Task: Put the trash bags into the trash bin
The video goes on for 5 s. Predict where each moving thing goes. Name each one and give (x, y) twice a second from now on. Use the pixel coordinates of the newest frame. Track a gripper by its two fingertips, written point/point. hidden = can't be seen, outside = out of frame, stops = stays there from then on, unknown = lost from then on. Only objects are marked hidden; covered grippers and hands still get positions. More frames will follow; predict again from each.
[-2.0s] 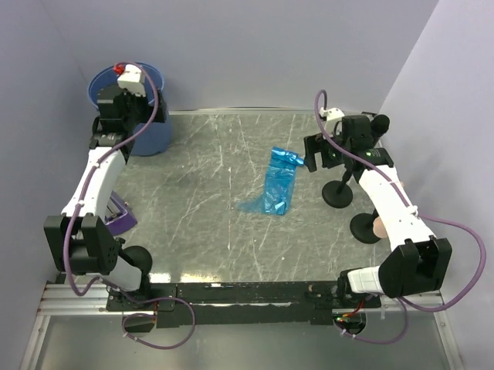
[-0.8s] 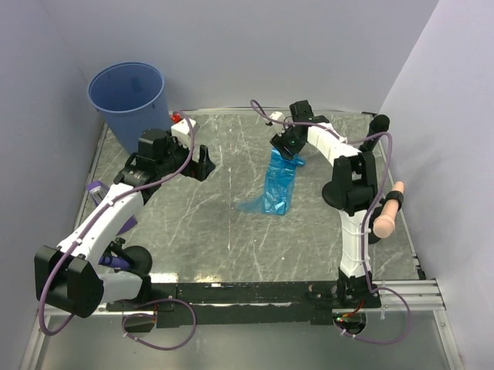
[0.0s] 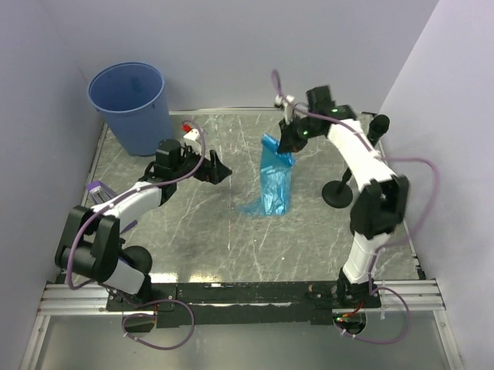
blue plastic trash bag: (272, 186) (252, 172) (254, 176) (248, 183) (238, 193) (228, 196) (218, 206) (208, 216) stops
roll of blue trash bags: (278, 150) (271, 146) (263, 152) (258, 164) (256, 182) (251, 181) (246, 170) (242, 160) (242, 161) (244, 161) (247, 162)
robot's left gripper: (214, 164)/(231, 171) (248, 154)/(258, 167) (257, 174)/(258, 176) (237, 159)/(237, 159) (237, 202)/(237, 202) (231, 186)/(231, 186) (204, 225)/(204, 225) (197, 238)/(197, 238) (196, 233)/(196, 233) (195, 224)/(196, 225) (194, 206)/(199, 215)
robot's right gripper: (278, 151)/(278, 151) (273, 146)/(273, 146) (264, 152)/(264, 152) (261, 160)/(261, 160) (263, 177)/(267, 179) (267, 178)/(276, 178) (242, 158)/(250, 149) (239, 159)/(245, 149) (233, 166)/(238, 157) (238, 167)/(244, 157) (238, 160)/(238, 160)

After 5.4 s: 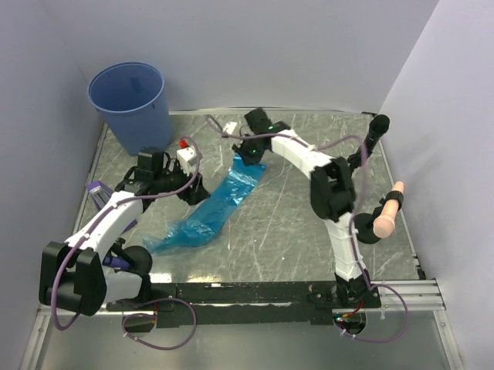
blue plastic trash bag: (210, 213) (217, 179) (214, 186) (218, 184) (222, 182) (224, 182) (226, 181) stops
roll of blue trash bags: (249, 163) (257, 133) (259, 141) (263, 135) (267, 132) (269, 133) (273, 131) stops
robot's left gripper: (199, 182)/(210, 195) (225, 155)/(235, 170) (241, 140)/(248, 158) (245, 135)/(252, 155) (247, 127)/(253, 147) (262, 146)/(262, 147) (261, 151)/(261, 153) (261, 149)/(262, 154) (263, 145)/(264, 148) (264, 143)/(264, 145) (262, 142)/(263, 144)
robot's right gripper: (246, 162)/(246, 162) (250, 133)/(251, 131) (252, 141)/(253, 139) (256, 135)/(257, 134) (261, 132)/(262, 131) (264, 132)/(265, 130) (269, 129)/(271, 127) stops

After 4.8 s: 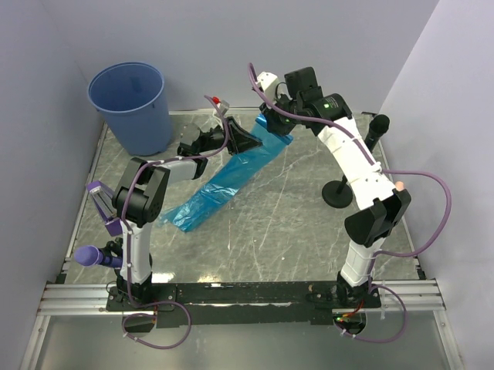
blue plastic trash bag: (228, 179) (228, 179) (228, 179) (226, 179) (222, 180) (214, 182) (205, 177) (217, 174) (223, 185) (227, 193) (227, 193)
roll of blue trash bags: (274, 129) (273, 129) (273, 129) (274, 129) (275, 133) (278, 133) (287, 126) (296, 149) stops
robot's left gripper: (262, 142)/(263, 143) (262, 143)/(263, 145) (263, 143)/(263, 145) (263, 146)/(263, 146) (267, 135)/(267, 135) (262, 138)/(262, 138) (248, 125)/(248, 125) (239, 121)/(239, 122) (226, 107)/(229, 110) (195, 185)/(202, 191) (189, 202)/(195, 206)
robot's right gripper: (270, 129)/(271, 127) (269, 128)/(270, 127) (269, 128)/(270, 126) (269, 126)/(270, 125) (275, 131)/(276, 130) (275, 132)/(277, 132) (287, 120)/(289, 119) (290, 141)/(300, 139) (275, 134)/(290, 127) (280, 159)/(294, 151) (279, 163)/(292, 154)

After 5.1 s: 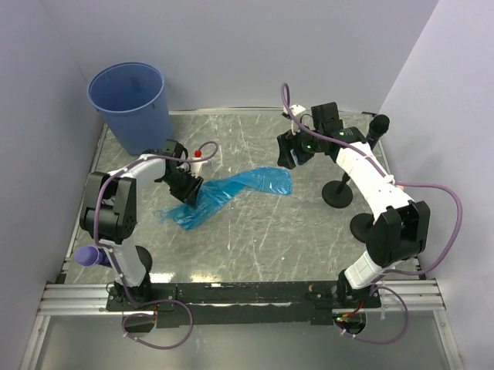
blue plastic trash bag: (227, 193) (228, 193) (227, 194) (227, 195) (234, 193) (250, 185) (244, 165) (243, 161) stops
robot's left gripper: (190, 203)/(195, 207) (203, 203)/(203, 203) (201, 184)/(203, 186) (174, 180)/(184, 182) (182, 181)/(192, 192) (192, 167)/(200, 181) (215, 165)/(223, 178) (229, 163)/(239, 174) (237, 167)/(237, 168) (234, 162)/(242, 173) (238, 159)/(244, 165)
robot's right gripper: (279, 163)/(292, 154) (275, 166)/(286, 155) (229, 186)/(232, 170) (225, 183)/(225, 183) (232, 160)/(232, 160) (234, 149)/(234, 149) (232, 129)/(232, 129) (233, 128)/(233, 128) (234, 128)/(234, 128) (238, 125)/(238, 125) (238, 126)/(238, 126)

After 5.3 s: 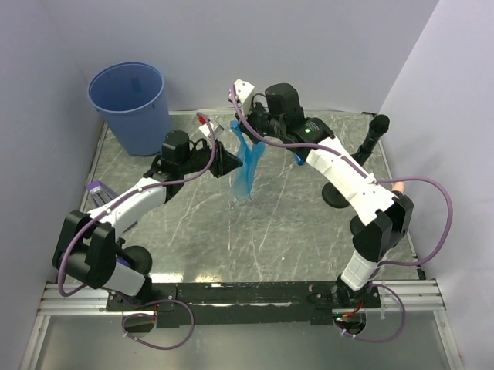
blue plastic trash bag: (246, 160) (248, 164) (239, 170) (238, 159) (234, 156) (233, 156) (236, 161) (239, 165) (241, 163) stops
robot's left gripper: (240, 161)/(242, 163) (242, 162)/(242, 162) (231, 154)/(231, 154) (221, 135)/(221, 135) (217, 132)/(217, 132) (202, 129)/(202, 128) (178, 143)/(178, 143) (212, 149)/(214, 153) (240, 149)/(243, 154) (244, 147)/(244, 147) (241, 149)/(241, 149)
robot's right gripper: (238, 127)/(238, 127) (260, 130)/(269, 122) (251, 179)/(252, 159) (250, 196)/(250, 176) (230, 184)/(235, 173) (248, 163)/(248, 163) (252, 155)/(252, 155) (244, 147)/(244, 147) (241, 144)/(241, 144) (242, 144)/(252, 130) (263, 140)/(268, 136)

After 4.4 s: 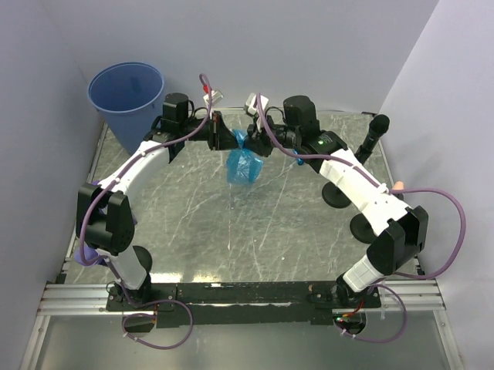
blue plastic trash bag: (243, 160) (243, 161) (242, 161) (244, 159) (248, 154) (252, 148) (252, 147) (256, 158) (257, 157) (252, 150) (246, 155)
robot's left gripper: (244, 146)/(244, 146) (242, 152)/(242, 152) (241, 148)/(241, 148) (240, 151)/(240, 151) (234, 149)/(234, 149) (232, 149)/(232, 149) (226, 151)/(226, 151) (222, 151)/(229, 159) (239, 154)/(245, 165) (237, 129)/(237, 129) (235, 136)/(235, 136)
robot's right gripper: (240, 145)/(241, 142) (261, 137)/(272, 128) (248, 156)/(256, 148) (245, 151)/(245, 151) (261, 150)/(261, 150) (273, 146)/(273, 146) (285, 140)/(285, 140) (280, 143)/(280, 143) (276, 136)/(276, 136) (277, 139)/(277, 139) (267, 143)/(279, 130)

